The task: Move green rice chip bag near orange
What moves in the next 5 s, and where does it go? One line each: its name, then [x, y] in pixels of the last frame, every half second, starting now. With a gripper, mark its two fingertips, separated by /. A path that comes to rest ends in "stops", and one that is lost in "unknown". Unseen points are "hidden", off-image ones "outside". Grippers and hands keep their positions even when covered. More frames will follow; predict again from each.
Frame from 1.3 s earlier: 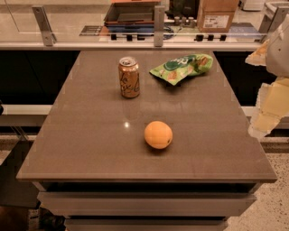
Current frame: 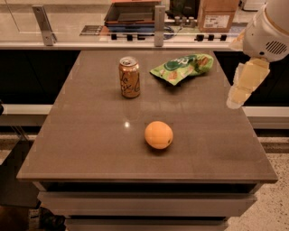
robot gripper: [233, 106]/[230, 46] [224, 96]/[223, 36] [215, 87]/[216, 26] [214, 85]/[218, 26] [213, 83]/[221, 26] [210, 81]/[220, 26] [206, 80]/[216, 28] [202, 79]/[212, 30] [196, 78]/[206, 32] [189, 81]/[200, 37] [185, 83]/[192, 44]

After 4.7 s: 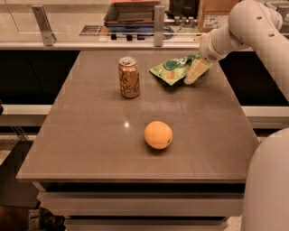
green rice chip bag: [181, 69] [180, 67] [180, 64] [187, 60] [200, 55] [202, 58] [203, 61] [203, 65] [200, 69] [190, 83] [177, 96]
robot gripper: [187, 82]/[198, 39] [185, 80]/[191, 47] [184, 72]/[185, 56] [190, 67]/[192, 57] [205, 63]/[207, 53] [207, 66]/[209, 56] [209, 69]/[212, 59] [210, 74]/[212, 62] [205, 79]/[209, 67] [196, 94]/[199, 81] [184, 106]/[187, 92]

